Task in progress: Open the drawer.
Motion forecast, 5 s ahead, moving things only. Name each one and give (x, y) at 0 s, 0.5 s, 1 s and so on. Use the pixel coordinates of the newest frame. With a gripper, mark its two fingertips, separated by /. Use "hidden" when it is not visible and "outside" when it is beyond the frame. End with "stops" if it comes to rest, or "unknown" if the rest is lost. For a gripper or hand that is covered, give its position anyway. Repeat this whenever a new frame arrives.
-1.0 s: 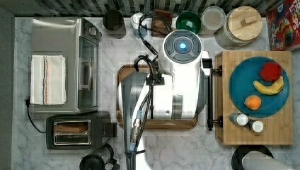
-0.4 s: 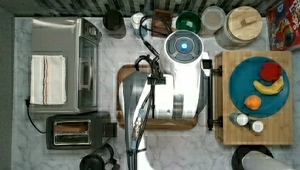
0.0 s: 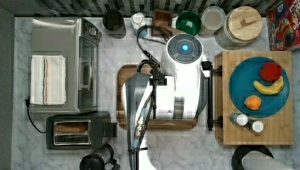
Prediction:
gripper: (181, 91)/(161, 78) (188, 87)/(165, 84) (204, 87)/(181, 86) (222, 96)/(200, 94) (225, 96)/(204, 94) (223, 91)/(202, 90) (221, 91)/(201, 88) (218, 91)/(199, 88) (216, 93)/(196, 90) (215, 94)/(196, 91) (210, 94)/(192, 89)

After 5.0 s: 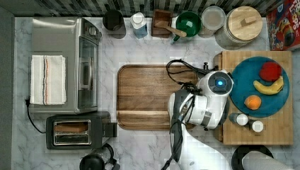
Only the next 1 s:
wooden drawer with black handle: (245, 97) (228, 97) (210, 97)
gripper: (210, 94)/(192, 89) (191, 89)/(172, 85) (173, 90)/(154, 87)

